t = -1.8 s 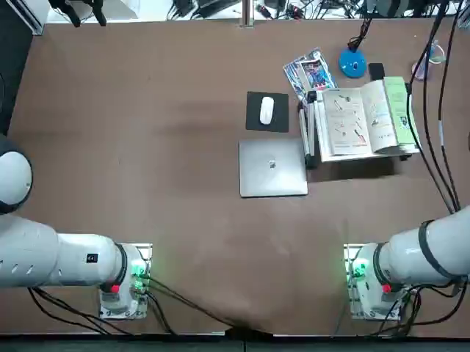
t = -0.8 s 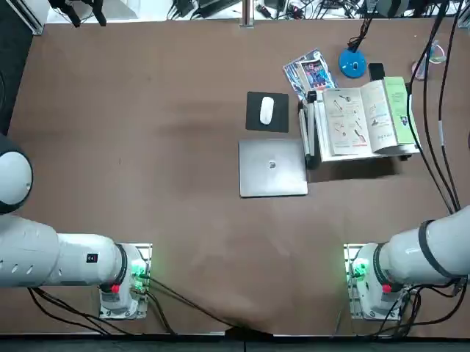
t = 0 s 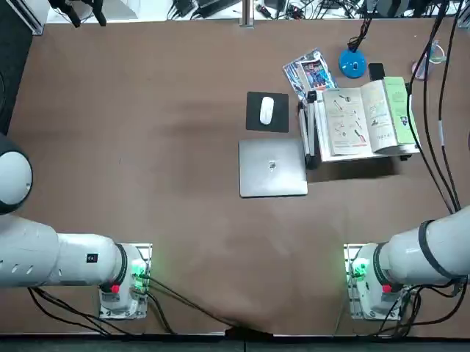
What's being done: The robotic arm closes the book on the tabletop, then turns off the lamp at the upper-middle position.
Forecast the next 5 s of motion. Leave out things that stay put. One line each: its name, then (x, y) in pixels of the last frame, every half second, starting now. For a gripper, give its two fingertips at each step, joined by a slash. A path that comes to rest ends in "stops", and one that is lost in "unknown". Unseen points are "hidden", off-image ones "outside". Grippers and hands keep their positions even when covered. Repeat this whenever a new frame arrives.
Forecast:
right gripper: (390, 16)/(416, 17) (391, 15)/(416, 17) (410, 22)/(432, 26) (428, 29)/(448, 34) (435, 34)/(454, 41) (436, 38)/(455, 45) (437, 43)/(455, 50) (439, 45)/(456, 54) (440, 60)/(453, 69) (436, 72)/(446, 82) (431, 80)/(440, 91)

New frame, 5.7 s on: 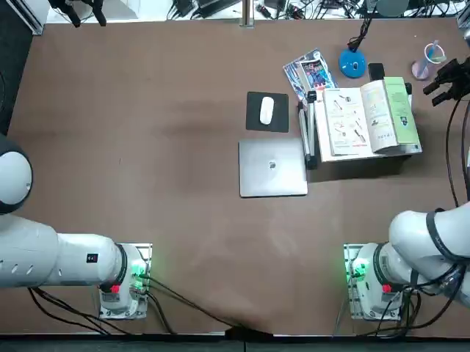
right gripper: (424, 92)/(433, 103) (421, 97)/(430, 109) (419, 100)/(427, 111) (415, 99)/(422, 110) (411, 98)/(417, 109) (404, 95)/(410, 106) (397, 92)/(405, 101) (397, 90)/(406, 100) (398, 87)/(407, 98) (398, 85)/(408, 96) (392, 79)/(404, 90)

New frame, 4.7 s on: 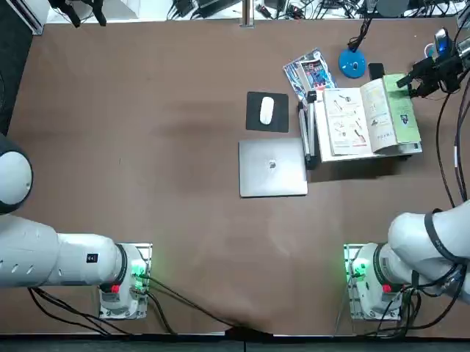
book with colorful cover: (371, 117) (369, 115) (367, 114) (365, 112) (354, 115) (348, 118) stops
right gripper: (398, 84)/(408, 95) (390, 77)/(403, 88) (381, 69)/(398, 81) (373, 62)/(393, 73) (355, 60)/(373, 73) (340, 62)/(357, 75) (330, 70)/(348, 82) (321, 87)/(338, 97) (316, 92)/(333, 102) (311, 95)/(329, 104) (316, 87)/(336, 95)

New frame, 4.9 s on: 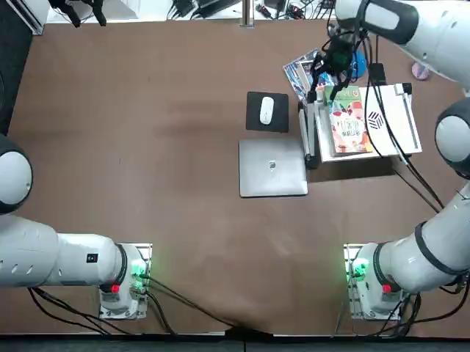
right gripper: (312, 91)/(331, 100) (331, 66)/(353, 73) (340, 52)/(359, 56) (348, 50)/(355, 52) (350, 50)/(354, 51) (350, 54)/(354, 54) (351, 55)/(354, 56) (351, 56)/(355, 57) (352, 58)/(356, 58) (352, 59)/(356, 60) (352, 62)/(356, 63)

